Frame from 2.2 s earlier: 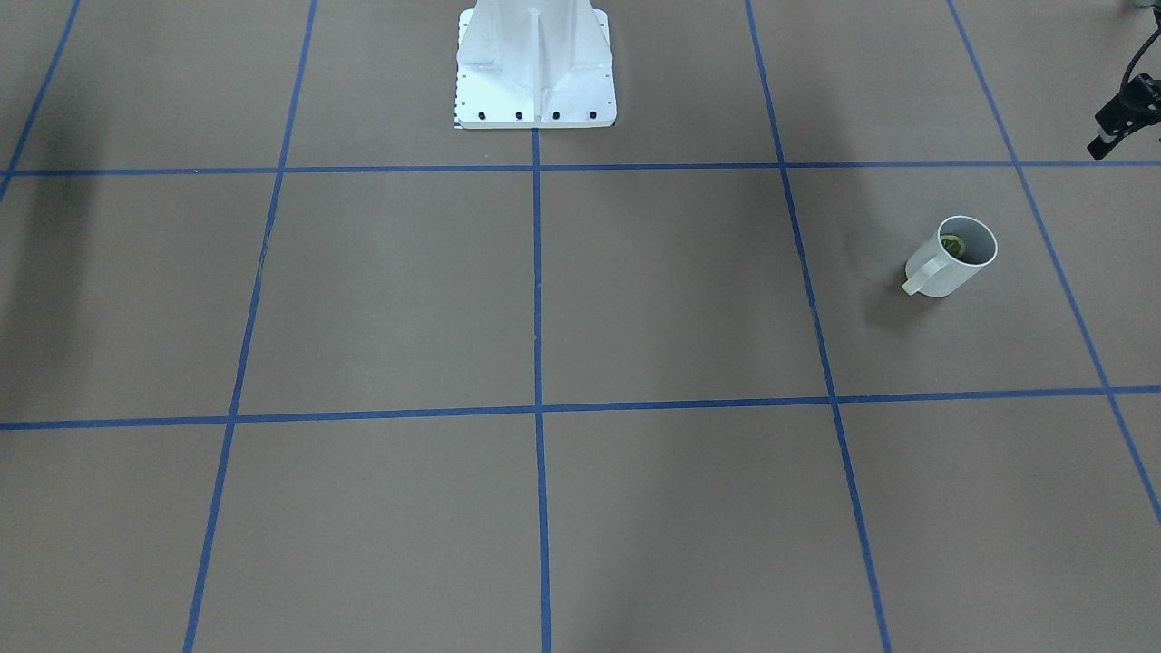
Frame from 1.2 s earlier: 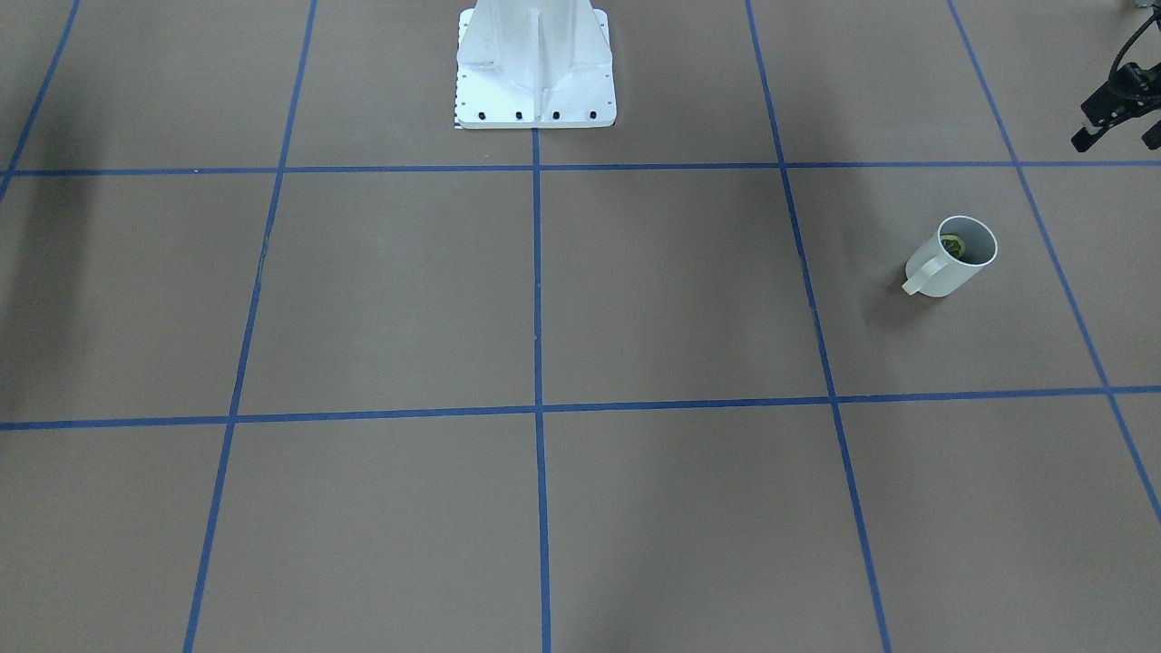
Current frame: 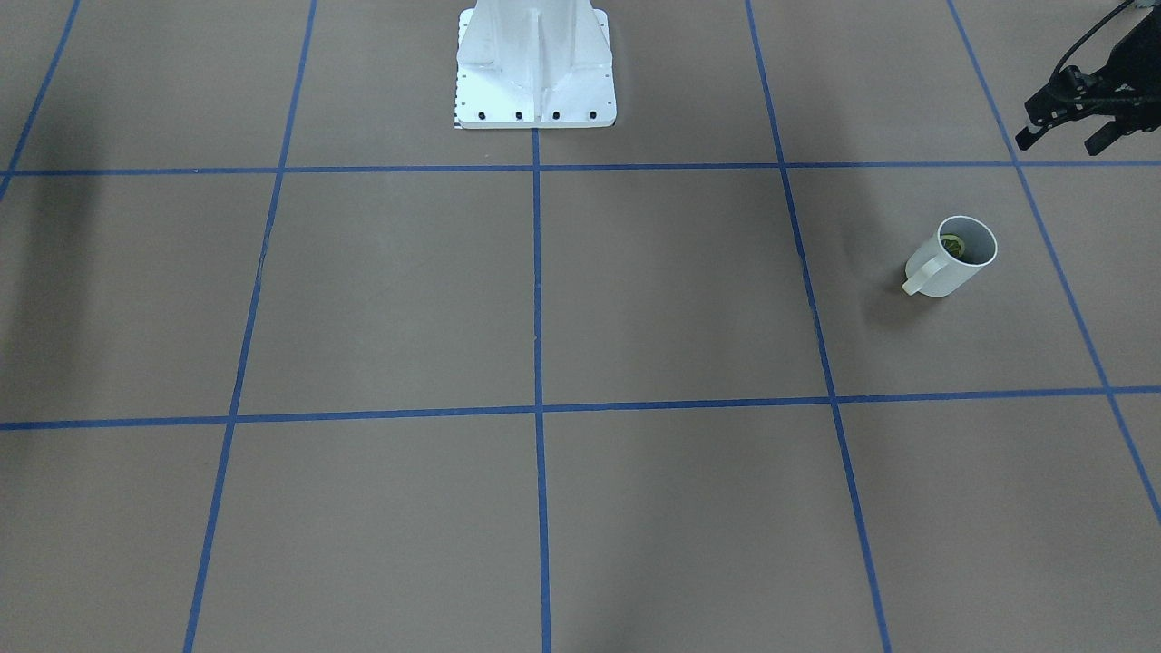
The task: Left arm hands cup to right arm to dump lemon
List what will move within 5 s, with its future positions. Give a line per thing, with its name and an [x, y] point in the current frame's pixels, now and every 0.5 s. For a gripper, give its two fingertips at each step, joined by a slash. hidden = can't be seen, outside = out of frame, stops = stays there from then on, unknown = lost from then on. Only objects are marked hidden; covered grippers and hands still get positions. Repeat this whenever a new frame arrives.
robot's left gripper: [1086, 152]/[1021, 146] [1073, 149]/[1007, 139] [1069, 149]/[1003, 139] [1043, 164]/[975, 152] [1031, 181]/[963, 171] [1034, 199]/[968, 191] [1036, 216]/[970, 207] [1034, 241]/[973, 228] [1031, 252]/[971, 240] [1027, 259]/[971, 248] [1002, 260]/[983, 257]

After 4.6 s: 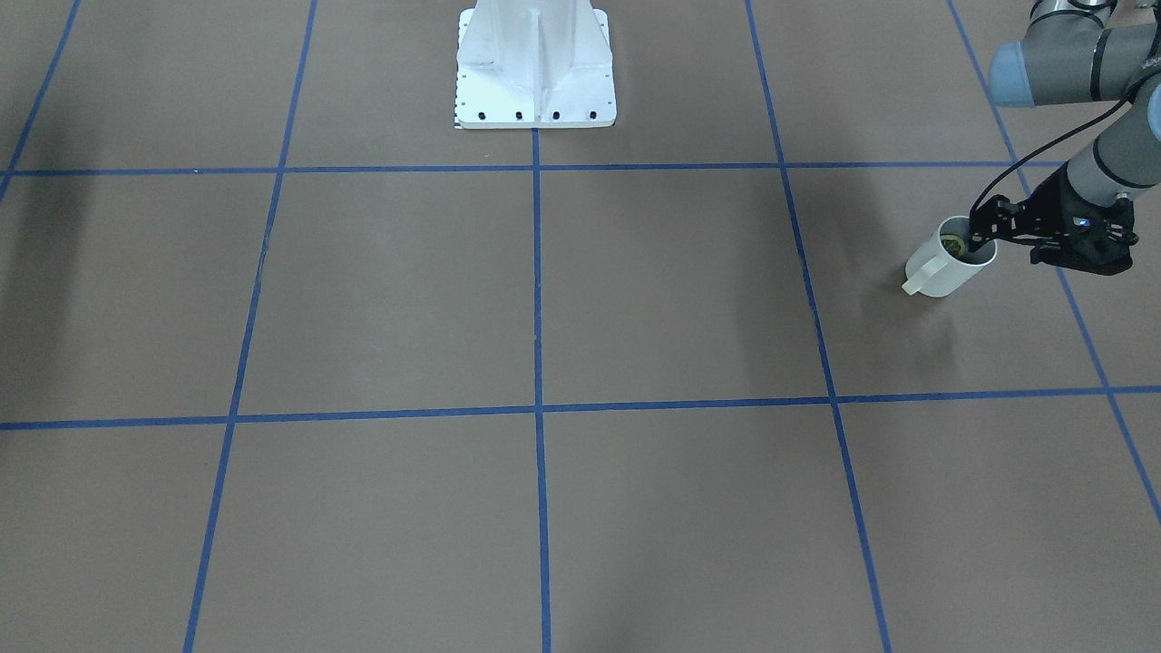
white mug: [951, 258] [944, 258] [937, 259] [854, 266] [750, 275] [647, 284] [597, 278] [563, 268] [530, 257] [513, 247] [503, 238]
yellow-green lemon: [951, 247] [944, 251] [937, 255] [853, 264] [748, 275] [644, 286] [594, 281] [561, 271] [528, 260] [511, 250] [501, 240]
robot's left gripper: [1025, 260]/[972, 249] [998, 260]/[982, 257] [947, 233]/[945, 233] [884, 225]/[882, 225] [776, 221]/[773, 221] [686, 245]/[683, 246] [624, 266]/[621, 267] [567, 236]/[565, 238] [546, 212]/[544, 214] [531, 197]/[529, 199] [524, 191]/[522, 193]
robot's right gripper: outside outside outside outside [137, 278]/[69, 320] [358, 259]/[297, 306] [492, 204]/[429, 240] [534, 199]/[467, 226] [531, 209]/[462, 233] [536, 219]/[466, 243] [539, 222]/[469, 245]

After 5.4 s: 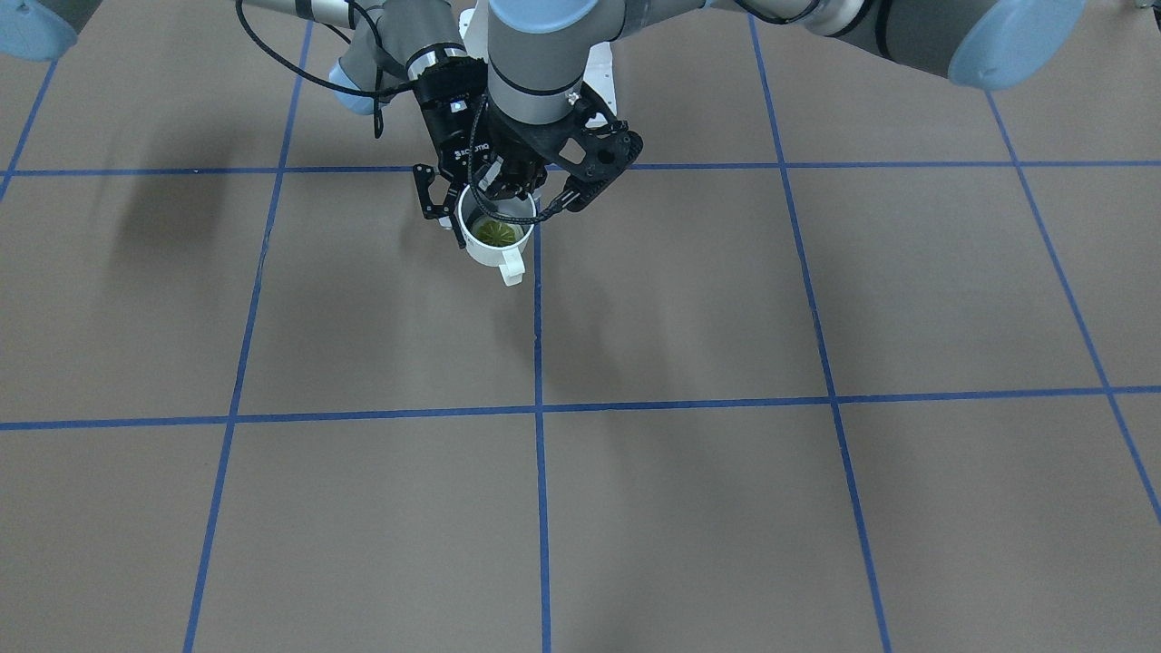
white mug: [495, 230] [486, 225] [476, 220] [361, 215] [149, 210] [2, 207] hidden hidden hidden hidden hidden
robot's left gripper: [523, 189]/[521, 191] [521, 186]/[519, 187] [529, 151]/[500, 173] [553, 122]/[491, 164] [555, 124]/[494, 166] [554, 126]/[494, 168] [553, 125]/[493, 168] [552, 130]/[493, 172] [554, 136]/[495, 179] [556, 138]/[497, 181] [562, 142]/[503, 185]
robot's right gripper: [537, 225]/[467, 247] [534, 231]/[468, 252] [523, 232]/[462, 252] [378, 241]/[317, 264] [152, 216]/[106, 248] outside outside outside outside outside outside

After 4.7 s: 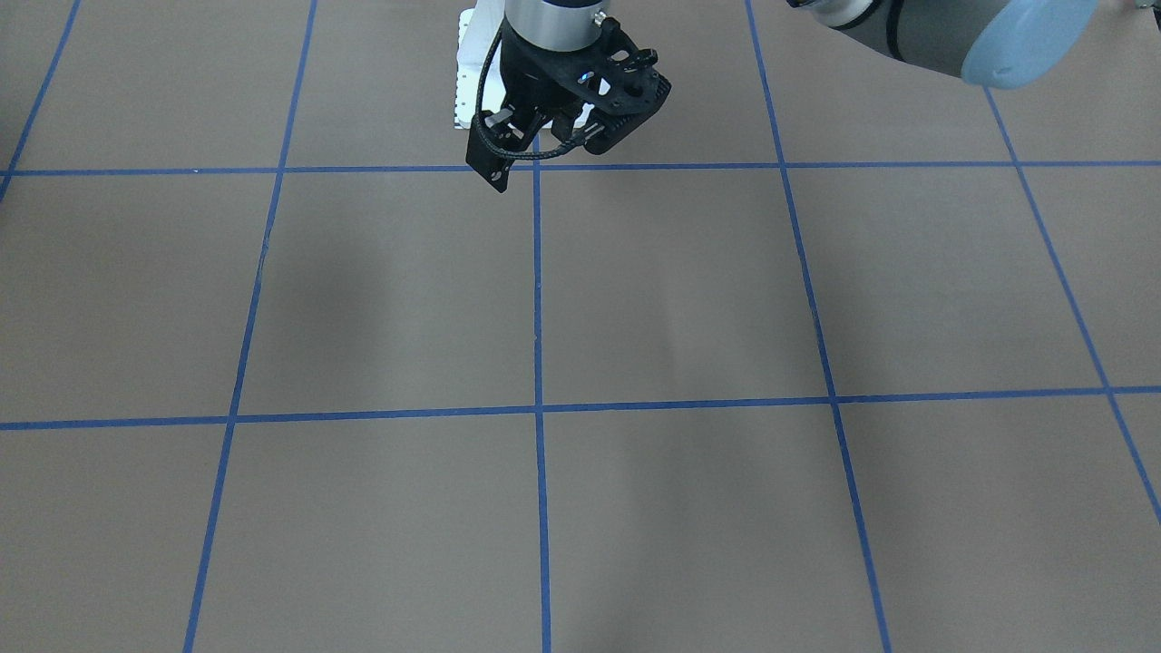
white mug: hidden hidden hidden hidden hidden hidden [46, 250] [243, 287] [365, 274] [466, 262] [464, 255]
robot's left gripper: [558, 140]/[499, 183] [564, 140]/[505, 183] [568, 137]/[508, 180] [573, 142]/[514, 185] [576, 144]/[517, 187] [578, 145]/[520, 189] [575, 150]/[514, 190] [588, 162]/[525, 196] [569, 167]/[507, 198] [537, 182]/[467, 206] [525, 199]/[458, 230]
robot's right gripper: outside outside outside outside outside outside [94, 269]/[106, 302] [332, 287]/[294, 318] [476, 281]/[420, 303] [511, 279]/[449, 292] [507, 265]/[445, 276]

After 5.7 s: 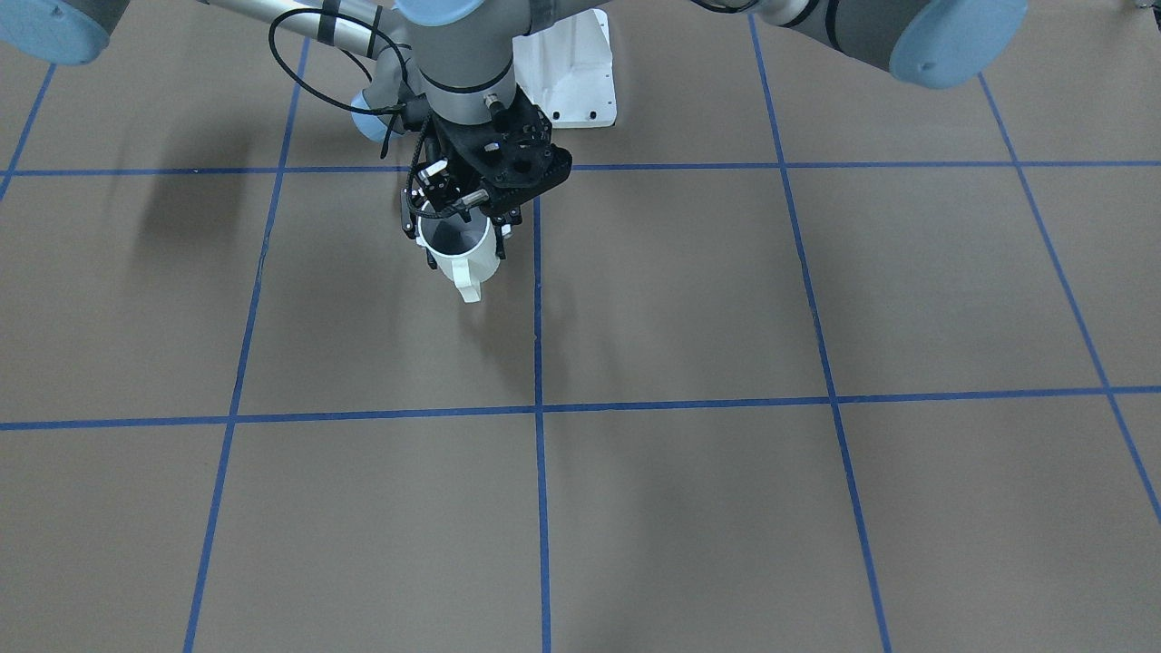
white mug: [461, 247] [460, 244] [459, 243] [459, 241] [459, 240] [453, 235] [493, 218] [548, 197] [636, 193] [812, 235] [938, 267]
robot's left gripper: [520, 187]/[467, 214] [513, 172]/[461, 196] [509, 180]/[459, 202] [504, 189]/[461, 208] [490, 195]/[473, 203] [482, 196]/[479, 198] [474, 185]/[471, 187] [547, 163]/[544, 164] [728, 167]/[725, 167] [886, 217]/[883, 217] [990, 257]/[987, 257]
robot's right gripper: [500, 259]/[437, 269] [500, 258]/[437, 267] [498, 252]/[435, 262] [499, 250]/[436, 260] [499, 250]/[436, 260] [501, 249]/[435, 260] [492, 254]/[423, 263] [493, 263]/[424, 277] [434, 308]/[365, 331] [250, 340]/[174, 375] [12, 322]/outside

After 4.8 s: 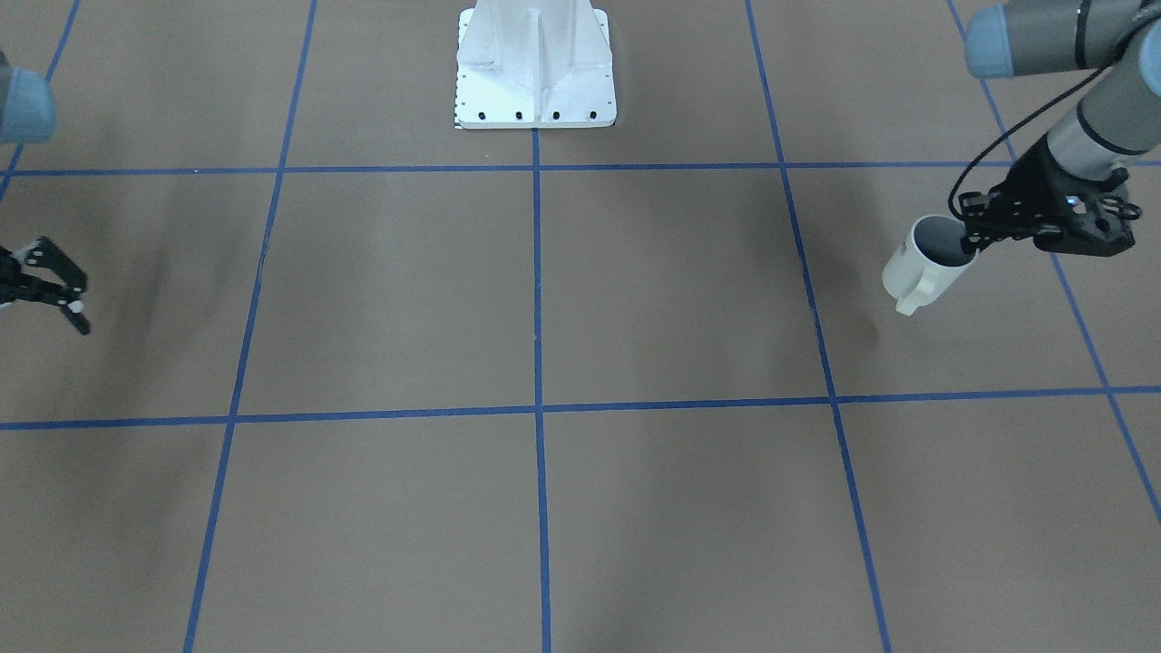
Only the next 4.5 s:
white mug: [927, 263] [960, 275] stops
robot's left gripper: [963, 248]/[960, 247] [1002, 262]/[1000, 262] [1006, 264]/[991, 264] [1069, 248]/[1013, 245] outside/[1106, 207] outside/[1135, 189] outside/[1144, 176] outside/[1146, 188] outside/[1148, 185] outside/[1157, 190]
robot's right gripper: [83, 335]/outside outside outside outside outside outside outside outside outside outside

